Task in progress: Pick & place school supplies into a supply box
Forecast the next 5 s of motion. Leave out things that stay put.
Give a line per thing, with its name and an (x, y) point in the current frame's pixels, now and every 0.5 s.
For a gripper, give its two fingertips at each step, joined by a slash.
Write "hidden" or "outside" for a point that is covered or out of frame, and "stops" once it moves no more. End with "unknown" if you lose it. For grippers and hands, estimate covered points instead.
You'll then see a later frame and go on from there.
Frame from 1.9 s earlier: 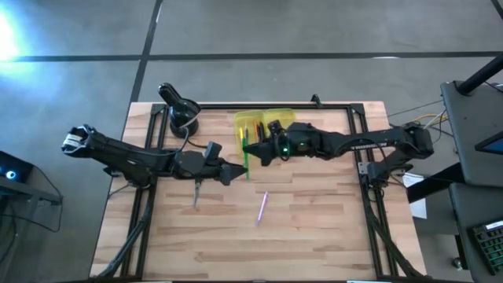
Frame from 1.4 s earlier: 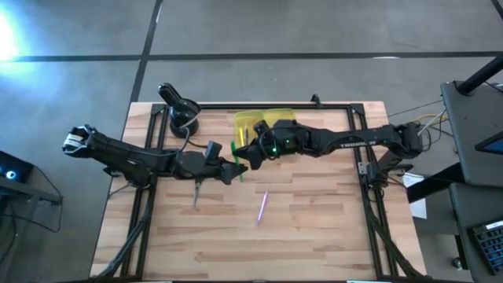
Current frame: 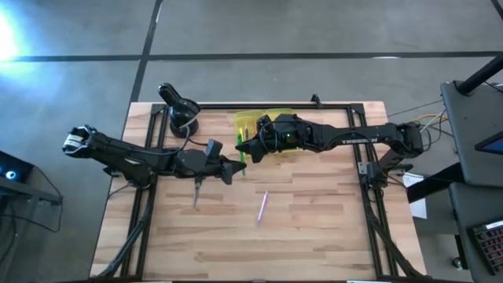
green pen: (242, 155) (238, 148) (236, 143) (242, 141) hidden hidden hidden hidden (240, 141) hidden (240, 141)
robot's left gripper: (245, 164)/(245, 164) (244, 160)/(244, 161) (239, 151)/(240, 151) (247, 149)/(247, 149) (249, 142)/(250, 142) (243, 142)/(243, 142) (242, 149)/(242, 149) (241, 148)/(244, 148) (247, 132)/(250, 132) (250, 141)/(252, 143) (232, 162)/(233, 164)
robot's right gripper: (237, 146)/(239, 144) (242, 142)/(245, 139) (277, 128)/(282, 124) (308, 111)/(314, 107) (313, 117)/(318, 113) (317, 117)/(322, 114) (318, 117)/(322, 114) (318, 117)/(323, 114) (318, 117)/(322, 114) (311, 134)/(315, 133) (301, 168)/(303, 166)

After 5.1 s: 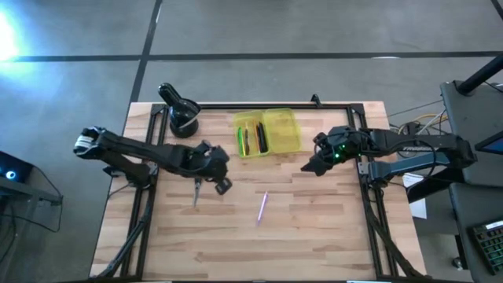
robot's left gripper: (227, 166)/(228, 169) (220, 181)/(221, 183) (225, 184)/(227, 187) (223, 188)/(225, 190) (221, 195)/(223, 198) (219, 200)/(220, 202) (219, 200)/(220, 202) (219, 200)/(220, 202) (219, 201)/(220, 203) stops
robot's right gripper: (301, 169)/(303, 168) (295, 169)/(297, 168) (295, 172)/(296, 169) (280, 198)/(278, 192) (266, 204)/(261, 200) (266, 208)/(260, 204) (264, 206)/(258, 202) (261, 190)/(257, 187) (265, 195)/(260, 191) (265, 201)/(260, 197) (268, 199)/(264, 196)

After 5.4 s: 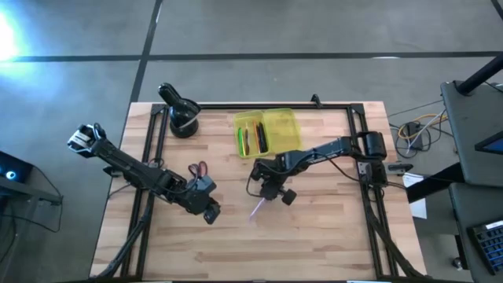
robot's right gripper: (267, 197)/(266, 196) (268, 195)/(268, 195) (267, 203)/(266, 202) (266, 204)/(260, 198) (271, 199)/(268, 196) (272, 200)/(272, 199) (267, 201)/(267, 200) (266, 207)/(261, 203) (273, 202)/(268, 197) stops

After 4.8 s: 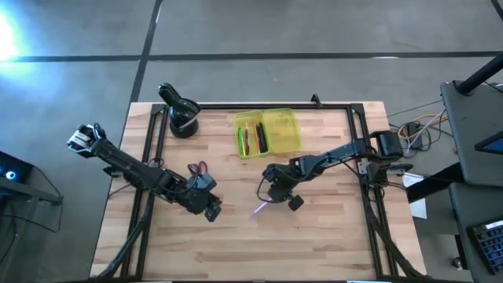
light purple pen: (263, 205) (261, 205) (262, 210) (263, 211) (263, 207) (263, 203) (264, 199) (265, 185) (255, 152) (250, 128) (261, 135)
robot's right gripper: (275, 198)/(275, 198) (271, 198)/(271, 198) (276, 204)/(275, 204) (273, 205)/(273, 204) (273, 204)/(271, 201) (275, 195)/(274, 193) (275, 193)/(274, 192) (273, 188)/(273, 187) (260, 161)/(260, 160) (252, 137)/(253, 137) (265, 139)/(266, 138)

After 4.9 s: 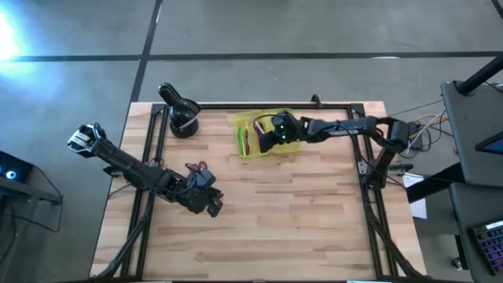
light purple pen: (262, 134) (259, 138) (252, 138) stops
robot's left gripper: (221, 193)/(223, 195) (222, 188)/(223, 190) (222, 188)/(224, 191) (222, 188)/(224, 191) (220, 188)/(222, 190) (193, 182)/(195, 183) (192, 174)/(194, 174) (193, 169)/(201, 169) (194, 170)/(201, 168) (195, 171)/(202, 169) (196, 174)/(199, 174)
robot's right gripper: (264, 139)/(264, 138) (264, 143)/(265, 142) (260, 143)/(261, 142) (255, 149)/(260, 147) (250, 138)/(254, 136) (262, 133)/(264, 129) (281, 146)/(283, 144) (300, 152)/(300, 150) (309, 150)/(310, 148) stops

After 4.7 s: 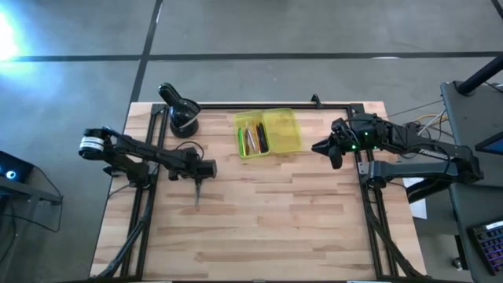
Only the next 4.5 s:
red-handled scissors: (198, 183) (201, 180) (211, 174) (231, 160) (242, 147) (243, 137) (245, 128) stops
robot's left gripper: (194, 173)/(201, 173) (198, 173)/(201, 172) (208, 166)/(211, 165) (227, 147)/(229, 146) (252, 132)/(255, 132) (256, 118)/(259, 118) (254, 110)/(257, 110) (262, 108)/(263, 111) (252, 125)/(250, 127) (250, 137)/(247, 138)
robot's right gripper: (311, 149)/(312, 147) (312, 150)/(312, 148) (312, 148)/(313, 146) (312, 148)/(313, 146) (313, 150)/(313, 148) (320, 152)/(320, 150) (325, 151)/(326, 149) (325, 151)/(325, 149) (325, 150)/(325, 148) (323, 145)/(323, 143)

